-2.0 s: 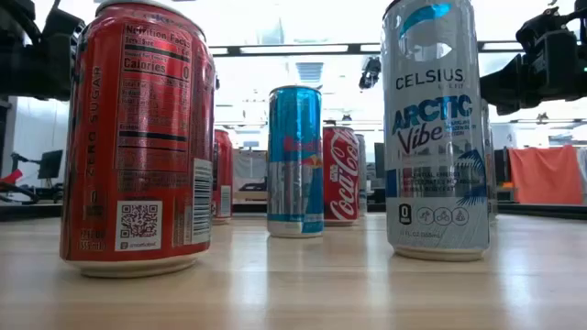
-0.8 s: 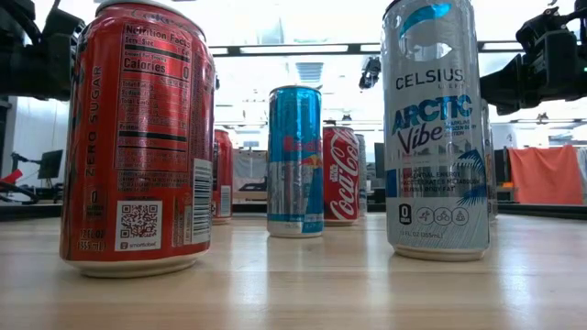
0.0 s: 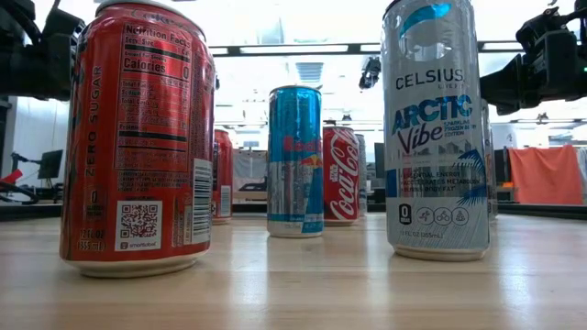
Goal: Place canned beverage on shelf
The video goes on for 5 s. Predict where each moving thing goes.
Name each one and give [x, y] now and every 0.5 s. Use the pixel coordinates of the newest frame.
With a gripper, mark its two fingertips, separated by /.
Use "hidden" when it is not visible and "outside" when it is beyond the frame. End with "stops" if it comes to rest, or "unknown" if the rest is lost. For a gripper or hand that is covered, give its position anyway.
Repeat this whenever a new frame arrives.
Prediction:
robot's left gripper: [155, 83]/[155, 83] [155, 82]/[155, 82] [138, 4]/[138, 4] outside [205, 24]/[205, 24] [191, 26]/[191, 26] [139, 32]/[137, 27] [143, 49]/[125, 21] [128, 60]/[108, 32] [130, 56]/[112, 29] [122, 70]/[99, 41]
robot's right gripper: [450, 107]/[450, 107] [450, 107]/[450, 107] [445, 82]/[445, 82] [439, 45]/[439, 46] [420, 31]/[420, 32] [402, 56]/[403, 56] [396, 77]/[396, 77] [392, 92]/[392, 92] stops

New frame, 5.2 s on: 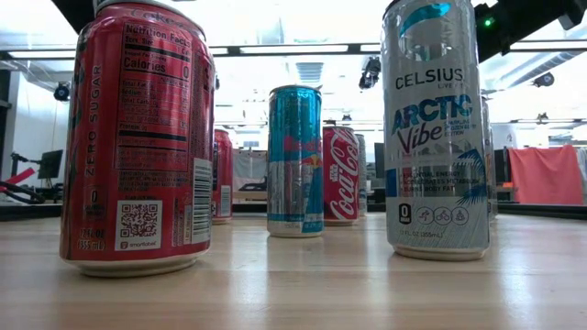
robot's left gripper: [121, 72]/[99, 39] [127, 78]/[107, 47] [116, 110]/[100, 90] [110, 103]/[99, 90] [132, 50]/[118, 33] [175, 40]/[166, 31] [187, 73]/[183, 71] [197, 105]/[193, 101] [198, 106]/[196, 99] [188, 127]/[187, 122] [190, 128]/[189, 123]

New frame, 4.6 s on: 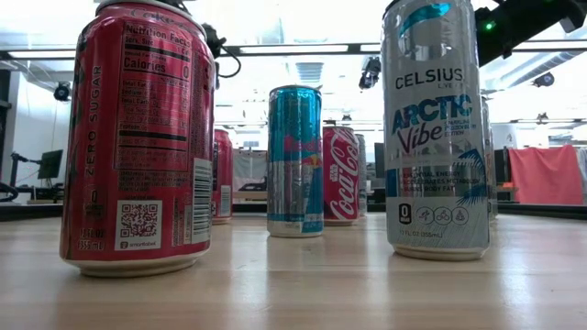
robot's left gripper: [189, 129]/[188, 124] [189, 129]/[188, 123] [185, 122]/[184, 114] [186, 84]/[190, 75] [192, 81]/[195, 77] [193, 107]/[194, 107] [190, 110]/[190, 110] [188, 88]/[188, 88] [203, 87]/[203, 87] [205, 112]/[205, 112] [199, 119]/[199, 119]

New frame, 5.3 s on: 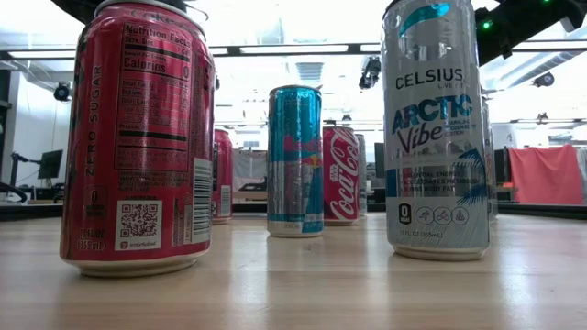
robot's left gripper: [194, 121]/[194, 121] [185, 124]/[185, 124] [203, 122]/[203, 122] [199, 139]/[199, 139] [185, 138]/[185, 138] [205, 119]/[205, 119] [189, 98]/[189, 98] [176, 115]/[176, 115] [170, 116]/[170, 116] [167, 113]/[167, 113] [190, 109]/[190, 109]

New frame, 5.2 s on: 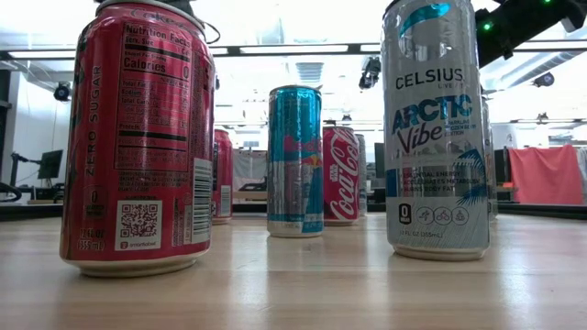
robot's left gripper: [179, 122]/[179, 122] [177, 119]/[177, 119] [187, 103]/[187, 103] [175, 127]/[175, 127] [170, 136]/[170, 136] [172, 135]/[172, 135] [173, 123]/[173, 123] [162, 138]/[162, 138] [164, 147]/[164, 147] [163, 146]/[163, 146] [158, 145]/[158, 145]

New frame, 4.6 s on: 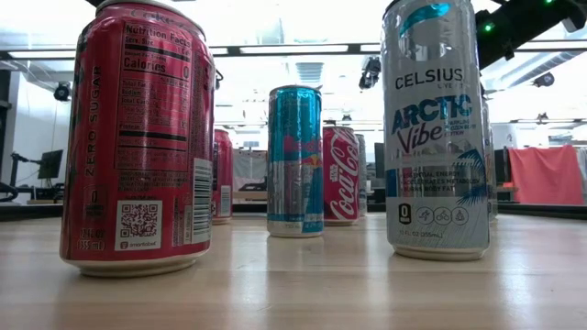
robot's left gripper: [161, 145]/[161, 145] [158, 143]/[158, 143] [148, 138]/[148, 138] [143, 143]/[143, 143] [146, 143]/[146, 143] [144, 142]/[144, 142] [152, 136]/[152, 136] [151, 141]/[152, 141] [150, 140]/[150, 140] [163, 140]/[163, 140] [200, 88]/[200, 88]
robot's right gripper: [396, 98]/[397, 98] [398, 102]/[398, 102] [398, 102]/[398, 102] [398, 102]/[398, 102] [398, 102]/[398, 102] [398, 102]/[398, 102] [398, 102]/[398, 102] [398, 101]/[398, 101] [398, 102]/[398, 102] [398, 101]/[398, 101] [388, 84]/[388, 84]

